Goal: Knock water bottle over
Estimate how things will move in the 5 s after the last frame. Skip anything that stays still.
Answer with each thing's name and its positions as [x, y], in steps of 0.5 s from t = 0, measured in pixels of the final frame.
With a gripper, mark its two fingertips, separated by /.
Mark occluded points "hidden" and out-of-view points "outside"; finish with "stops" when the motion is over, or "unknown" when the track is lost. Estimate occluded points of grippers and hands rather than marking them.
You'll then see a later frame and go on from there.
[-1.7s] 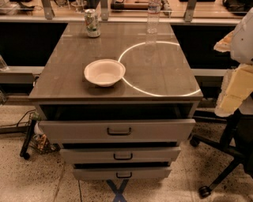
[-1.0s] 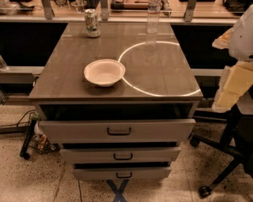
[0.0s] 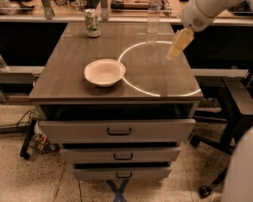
robot gripper with yellow fingers: [169, 58]/[178, 16] [167, 56]/[178, 14] [162, 47]/[173, 12] [156, 36]/[168, 11] [153, 30]/[164, 9] [149, 25]/[160, 8] [147, 25]/[158, 8] [145, 25]/[157, 8] [143, 22]/[155, 8] [140, 20]/[153, 7] [138, 19]/[152, 6]

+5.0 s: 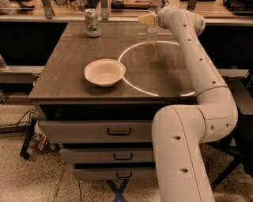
clear plastic water bottle: [154, 15] [155, 17] [155, 18] [153, 18] [152, 16] [153, 13] [159, 7] [169, 10] [173, 20] [171, 32] [162, 42]
robot gripper with yellow fingers: [138, 19]/[152, 6] [138, 16]/[152, 4] [138, 15]/[153, 4] [143, 14]/[153, 7] [145, 12]/[152, 8] [146, 9]/[154, 6] [151, 2]/[158, 0] [160, 7]/[166, 2] [163, 19]/[168, 12] [161, 32]/[165, 24] [152, 42]/[157, 34]

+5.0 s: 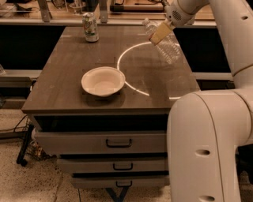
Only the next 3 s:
clear plastic water bottle: [162, 42] [160, 43] [157, 45] [152, 54] [148, 64] [145, 70] [145, 71]
robot gripper with yellow fingers: [152, 42]/[157, 34] [149, 44]/[154, 36] [146, 46]/[151, 38] [145, 43]/[152, 33] [144, 41]/[154, 27] [145, 31]/[156, 18] [151, 9]/[162, 0]

